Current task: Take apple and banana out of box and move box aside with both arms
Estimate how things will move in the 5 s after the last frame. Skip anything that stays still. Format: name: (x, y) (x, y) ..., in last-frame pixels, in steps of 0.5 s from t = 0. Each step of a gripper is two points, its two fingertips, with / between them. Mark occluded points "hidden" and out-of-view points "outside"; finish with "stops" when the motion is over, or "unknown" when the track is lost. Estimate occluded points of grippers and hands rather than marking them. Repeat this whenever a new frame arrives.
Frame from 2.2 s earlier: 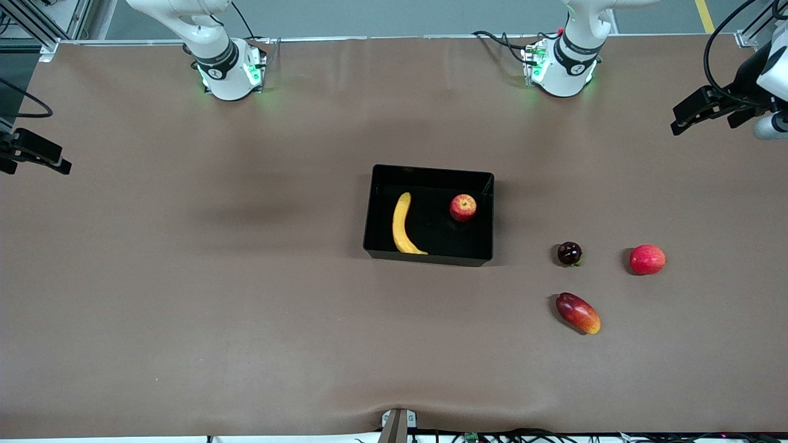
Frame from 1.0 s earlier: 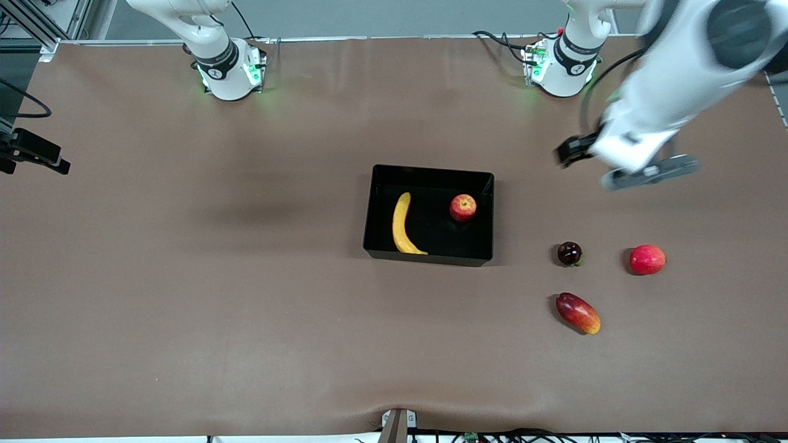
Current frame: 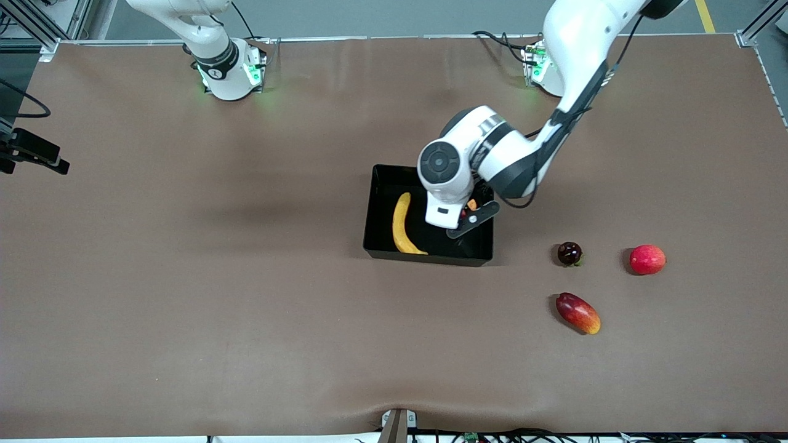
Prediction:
robot's left gripper: (445, 210)/(474, 192) (444, 215)/(471, 197) (445, 215)/(471, 197) (449, 213)/(470, 200) (452, 218)/(473, 203) (495, 230)/(520, 213) (584, 248)/(613, 233) (623, 281)/(652, 268) (629, 306)/(658, 300) (623, 311)/(652, 308) (613, 312)/(652, 310)

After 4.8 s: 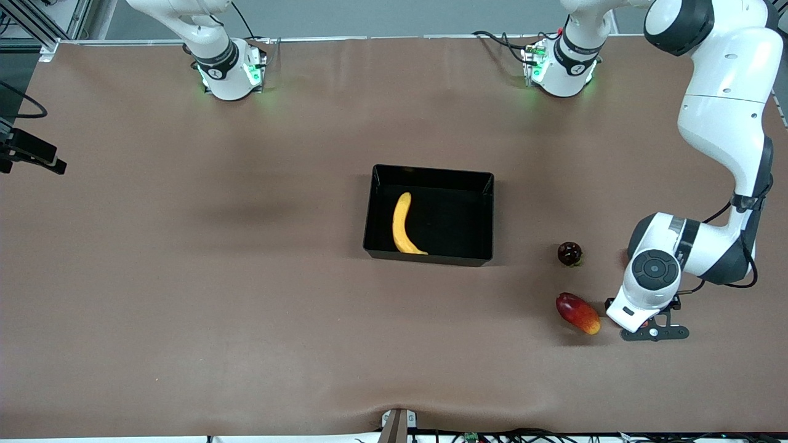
yellow banana: (404, 225) (404, 225) (404, 225) (404, 225) (404, 225) (404, 225) (404, 225) (408, 227) (422, 236) (471, 241) (546, 239)
robot's left gripper: (621, 312)/(660, 309) (575, 299)/(617, 299) (481, 263)/(520, 265) (401, 232)/(436, 232) (391, 227)/(425, 227) (389, 229)/(421, 228) (392, 232)/(414, 231) (401, 233)/(413, 232) (405, 239)/(418, 238) (448, 240)/(463, 240) (557, 249)/(573, 252)
robot's right gripper: (12, 168)/(62, 169) (12, 168)/(62, 169) (12, 168)/(62, 169) (12, 168)/(62, 169) (12, 168)/(62, 169) (9, 168)/(61, 169) (10, 168)/(61, 169) (9, 168)/(61, 169) (9, 168)/(61, 169) (15, 173)/(66, 174) (42, 187)/(90, 187)

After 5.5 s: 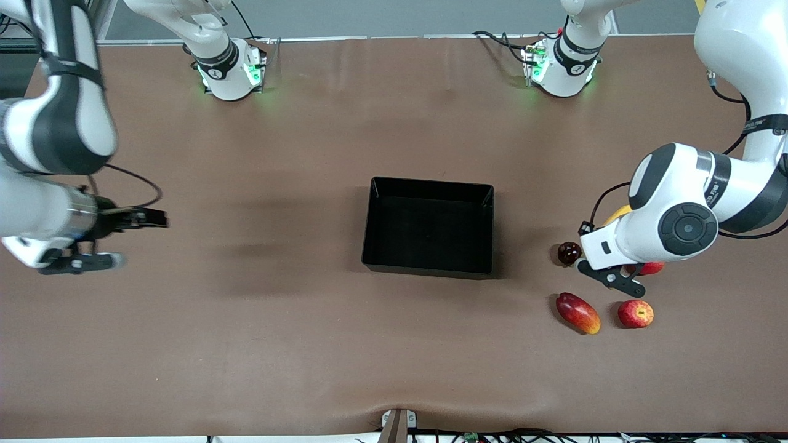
yellow banana: (616, 237) (617, 245) (614, 252) (612, 258) (609, 262) stops
black box: (428, 228) (428, 228) (428, 228) (428, 228) (421, 231) (369, 237) (264, 242) (191, 244) (174, 244) (172, 246) (171, 251)
robot's left gripper: (591, 240)/(605, 247) (604, 240)/(617, 246) (605, 244)/(617, 251) (602, 251)/(613, 258) (598, 257)/(609, 264) (600, 260)/(616, 270) (600, 264)/(632, 283) (630, 257)/(672, 273) (701, 254)/(758, 260) (712, 203)/(768, 203) (708, 177)/(763, 175)
robot's right gripper: (123, 227)/(164, 222) (247, 215)/(286, 215) (318, 222)/(354, 223) (359, 218)/(389, 219) (364, 224)/(368, 224) (310, 225)/(312, 225) (193, 241)/(195, 241) (120, 254)/(122, 254) (112, 252)/(114, 251) (110, 244)/(112, 244) (103, 234)/(119, 233)

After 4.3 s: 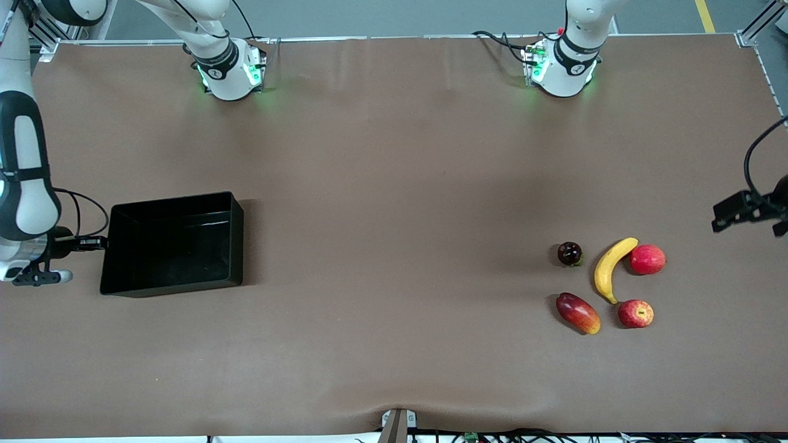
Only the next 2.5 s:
robot's left gripper: (715, 229)/(772, 232) (709, 179)/(765, 178) (692, 171)/(744, 166) (665, 152)/(718, 147) (664, 136)/(713, 132) (645, 127)/(697, 126)
robot's right gripper: (109, 246)/(113, 245) (111, 237)/(120, 237) (73, 246)/(103, 236) (49, 272)/(99, 243) (46, 213)/(103, 195) (31, 174)/(85, 161)

